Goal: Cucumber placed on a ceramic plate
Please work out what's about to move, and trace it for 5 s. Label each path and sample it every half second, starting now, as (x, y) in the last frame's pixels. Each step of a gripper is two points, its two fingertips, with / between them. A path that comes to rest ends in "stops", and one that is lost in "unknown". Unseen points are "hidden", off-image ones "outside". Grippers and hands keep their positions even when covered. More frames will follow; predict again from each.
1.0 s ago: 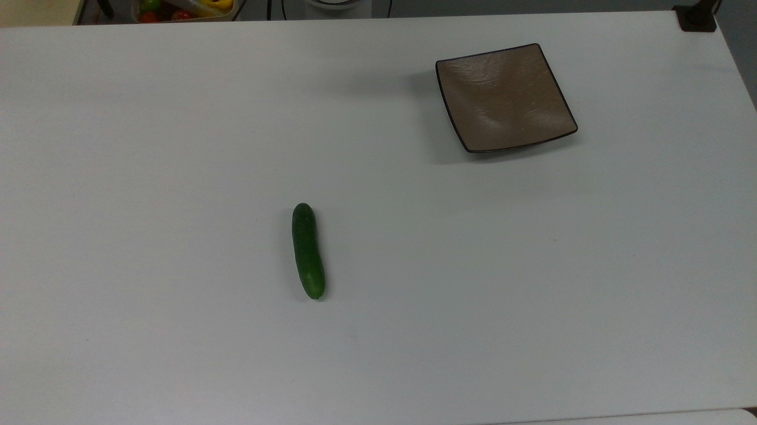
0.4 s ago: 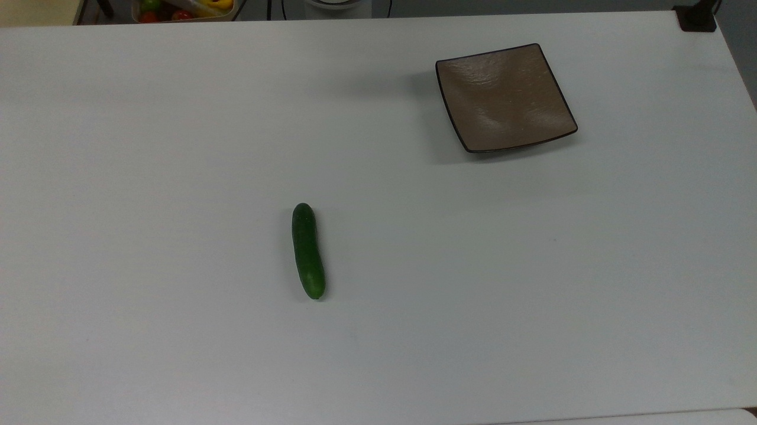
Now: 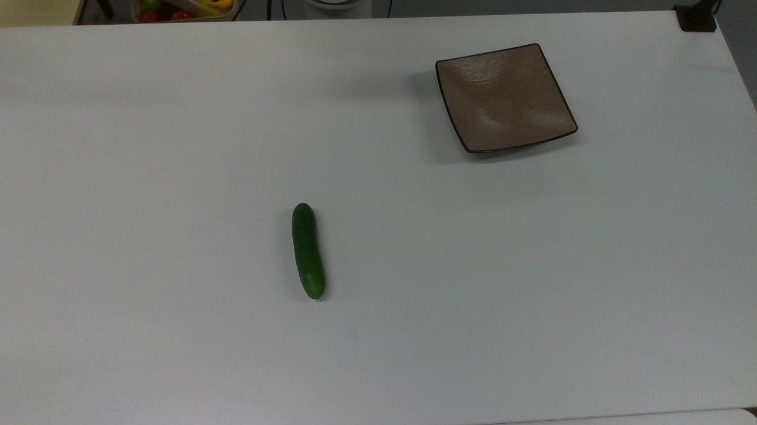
green cucumber: (307, 251) (307, 251) (307, 251) (307, 251) (307, 251) (306, 251) (303, 218) (317, 129) (378, 52) (467, 51) (503, 81)
gripper: outside (260, 53)/(331, 50) (256, 151)/(323, 151) (277, 220)/(335, 218) (281, 239)/(335, 237) (286, 246)/(319, 244) (285, 235)/(309, 235) (295, 113)/(322, 112) (370, 36)/(395, 31) (465, 34)/(487, 29) (490, 74)/(511, 71)

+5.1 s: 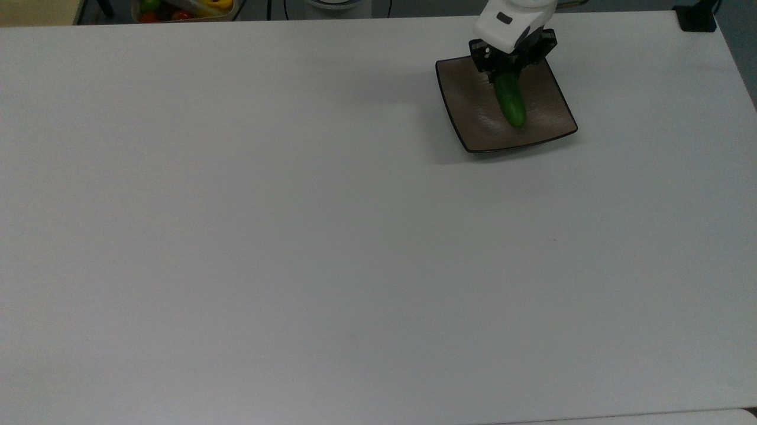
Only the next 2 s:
gripper: (493, 79)/(514, 76) (498, 93)/(519, 90) (488, 88)/(536, 81) (426, 42)/(485, 46) outside/(390, 8)

